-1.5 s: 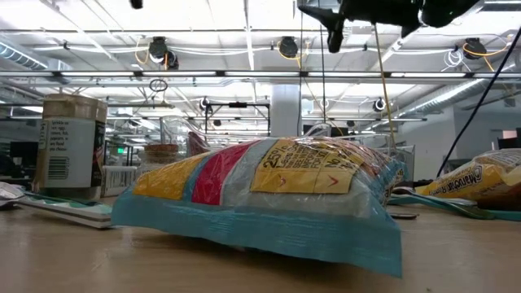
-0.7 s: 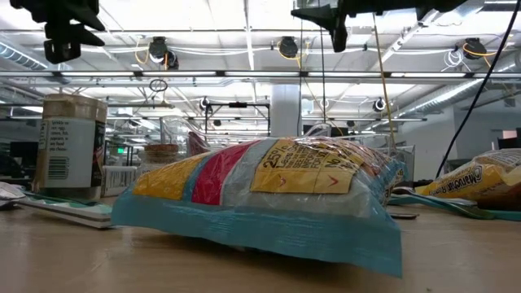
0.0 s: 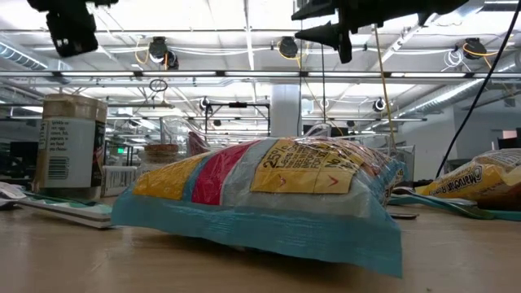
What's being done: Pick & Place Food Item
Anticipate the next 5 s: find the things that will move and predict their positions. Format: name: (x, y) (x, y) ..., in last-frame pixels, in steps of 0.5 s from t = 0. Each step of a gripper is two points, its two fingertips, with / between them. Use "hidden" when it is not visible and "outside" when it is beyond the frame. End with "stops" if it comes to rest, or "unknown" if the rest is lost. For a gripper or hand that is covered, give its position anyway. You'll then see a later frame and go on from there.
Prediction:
spice jar with white label: (71, 147) (71, 147) (71, 147) (71, 147) (71, 147) (71, 147) (71, 147) (70, 137) (68, 120) (110, 64) (173, 20)
robot's left gripper: (96, 47)/(92, 30) (70, 55)/(59, 44) (67, 66)/(46, 42) (81, 82)/(43, 51) (102, 94)/(65, 66) (108, 101)/(69, 73) (88, 128)/(44, 111) (96, 133)/(58, 117) (91, 129)/(58, 115) (120, 56)/(94, 31) (184, 20)/outside
robot's right gripper: (292, 22)/(296, 37) (294, 31)/(298, 45) (294, 33)/(298, 47) (295, 35)/(299, 49) (295, 37)/(299, 51) (299, 49)/(302, 64) (303, 50)/(306, 66) (303, 50)/(306, 67) (303, 50)/(306, 67) (302, 24)/(302, 42) outside

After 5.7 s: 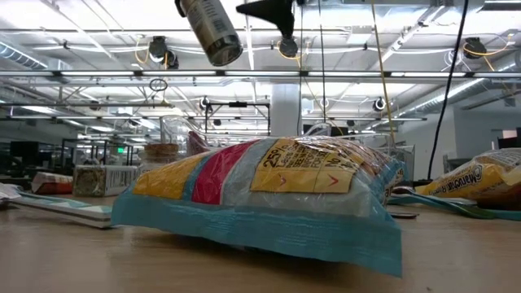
spice jar with white label: (208, 21) (218, 17) (230, 12) (241, 8) (247, 6) (252, 4) (257, 2) (258, 1) (260, 1) (260, 0) hidden
robot's left gripper: (213, 23)/outside (225, 13)/outside (233, 2)/outside outside (241, 8)/outside outside outside (236, 15)/outside (258, 13)/outside (262, 10)/outside (268, 0)/outside
robot's right gripper: outside/(237, 11) (221, 7)/(230, 40) outside/(225, 30) outside/(220, 19) outside/(221, 21) outside/(233, 14) outside outside outside outside outside

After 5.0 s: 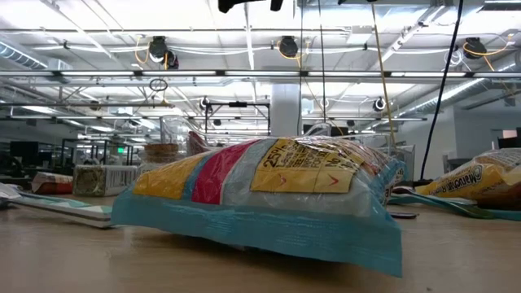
spice jar with white label: hidden hidden hidden (229, 0) (229, 0) (230, 0) (230, 0) (250, 1) (314, 31) (342, 57) (358, 94)
robot's left gripper: outside outside (252, 3)/outside (227, 9)/outside (221, 8)/outside (218, 9)/outside (217, 13)/outside outside outside outside outside
robot's right gripper: outside outside outside outside outside outside outside outside/(260, 1) (313, 18)/(318, 37) (341, 48)/(346, 62) (353, 90)/(356, 98)

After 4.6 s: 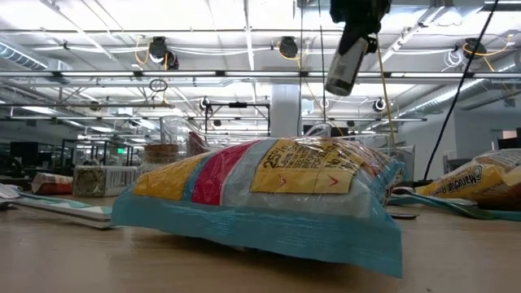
spice jar with white label: (348, 63) (358, 96) (357, 107) (356, 120) (355, 136) (356, 143) hidden hidden hidden hidden hidden
robot's right gripper: (343, 58)/(347, 70) (352, 95)/(355, 101) (345, 107)/(351, 111) (347, 116)/(360, 119) (347, 135)/(365, 135) (348, 136)/(367, 135) (349, 150)/(369, 149) (346, 156)/(366, 155) (345, 160)/(366, 160) stops

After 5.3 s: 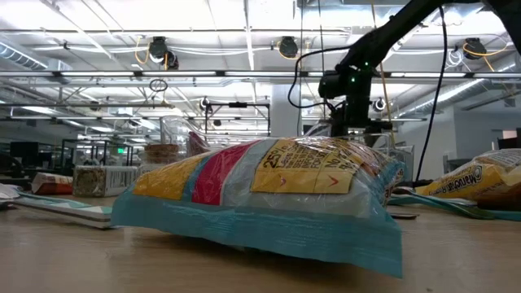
robot's left gripper: outside outside outside outside outside outside outside outside outside outside (86, 3)/outside
robot's right gripper: (343, 155)/(366, 155) (346, 138)/(367, 139) (312, 89)/(329, 102) outside/(262, 15) outside outside outside outside outside outside outside

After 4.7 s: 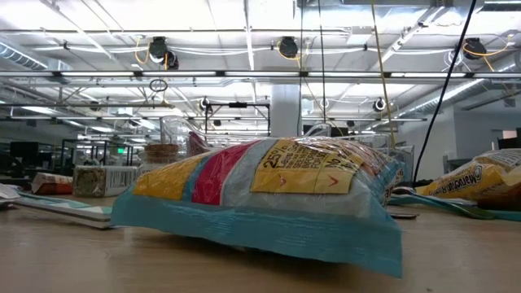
robot's left gripper: outside (81, 10)/outside (51, 5)/outside (1, 24)/outside outside outside outside outside outside outside outside

